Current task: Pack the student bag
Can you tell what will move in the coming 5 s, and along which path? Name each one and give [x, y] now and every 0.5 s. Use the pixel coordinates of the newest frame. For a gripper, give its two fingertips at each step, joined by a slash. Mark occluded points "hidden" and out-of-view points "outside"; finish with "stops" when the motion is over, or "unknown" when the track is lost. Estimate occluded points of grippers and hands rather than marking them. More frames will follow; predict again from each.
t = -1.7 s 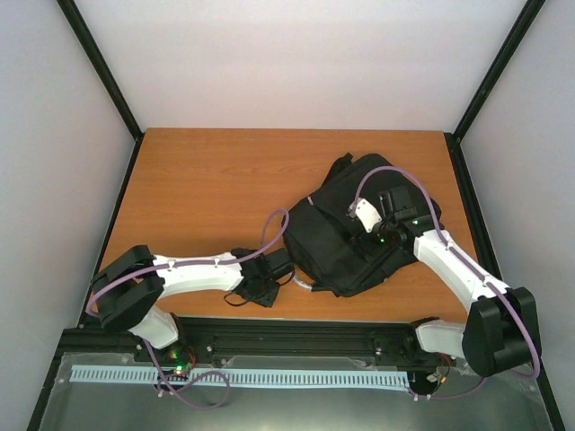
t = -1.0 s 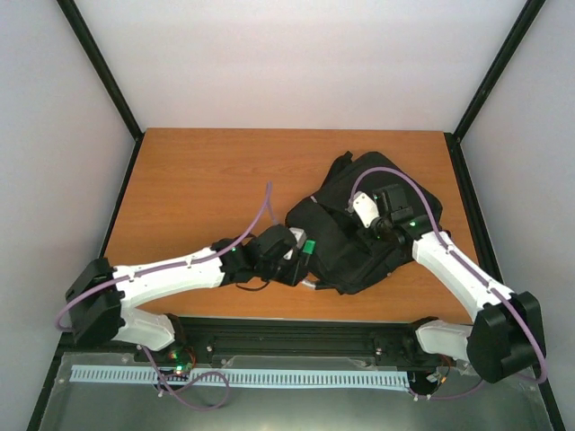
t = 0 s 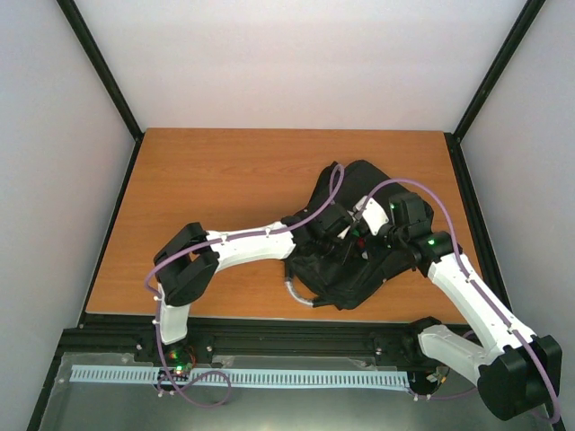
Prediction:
left gripper: [352, 244]/[345, 254] [344, 248]/[337, 260] [337, 252]/[329, 265] [347, 245]/[340, 257] [341, 247]/[334, 261] [335, 249]/[327, 266] [317, 245]/[309, 262] [310, 214]/[306, 230] [303, 184]/[303, 198] [287, 167]/[287, 184] [290, 204]/[289, 216]
right gripper: [367, 238]/[371, 243] [366, 238]/[371, 243] [366, 238]/[370, 243] [366, 238]/[370, 243] [366, 238]/[370, 243] [366, 238]/[370, 243] [363, 239]/[368, 246] [380, 235]/[386, 247] [398, 232]/[405, 248] [418, 237]/[423, 254] [414, 233]/[418, 248]

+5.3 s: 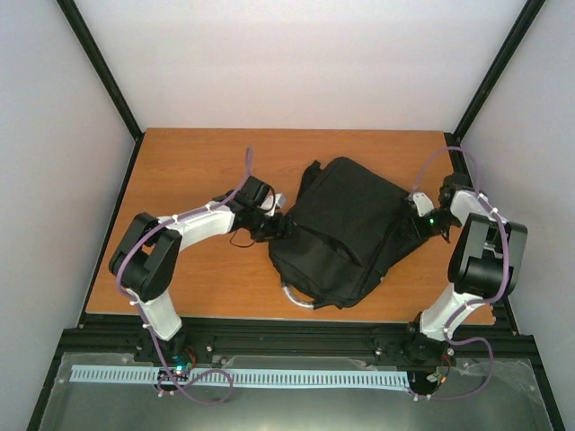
black backpack: [343, 233] [343, 231] [343, 231] [343, 231] [345, 232] [354, 230] stops
left gripper: [296, 224]/[293, 233] [305, 252]/[301, 265] [296, 237]/[294, 248] [290, 224]/[288, 234] [300, 224]/[297, 234] [316, 237]/[312, 248] [322, 242]/[318, 253] stops
right gripper: [402, 225]/[406, 234] [394, 188]/[397, 197] [376, 199]/[382, 211] [360, 209]/[369, 224] [358, 211]/[368, 225] [360, 218]/[370, 232] [352, 246]/[362, 257] [336, 270]/[347, 279] [334, 267]/[344, 276] [332, 265]/[342, 273] [332, 263]/[341, 272]

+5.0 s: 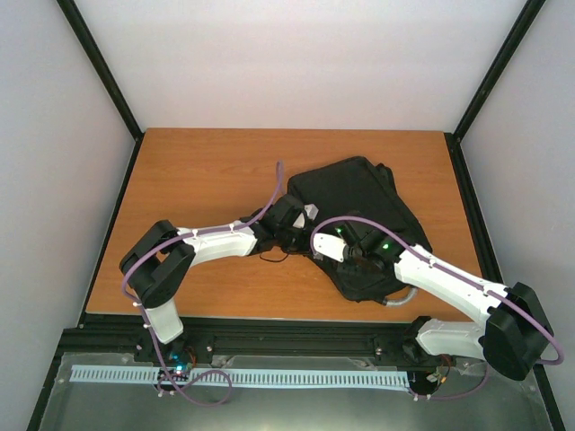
right gripper: [332, 263]/[341, 272] [344, 234]/[353, 242] [339, 248]/[353, 257] [337, 253]/[349, 258] [339, 254]/[344, 257] [353, 245]/[358, 249] [374, 237]/[377, 240] [396, 228]/[399, 231] [406, 226]/[408, 229] [410, 224]/[412, 228] [411, 221]/[415, 226]

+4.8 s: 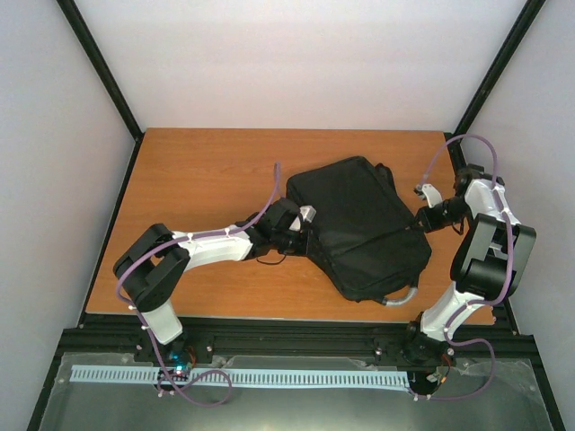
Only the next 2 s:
left gripper: [316, 242]/[314, 252] [314, 237]/[309, 251] [275, 209]/[272, 227] [238, 205]/[238, 224] [224, 212]/[225, 230]
right gripper: [410, 224]/[412, 228] [412, 214]/[420, 221] [398, 201]/[407, 215] [388, 206]/[394, 224] [387, 208]/[390, 229]

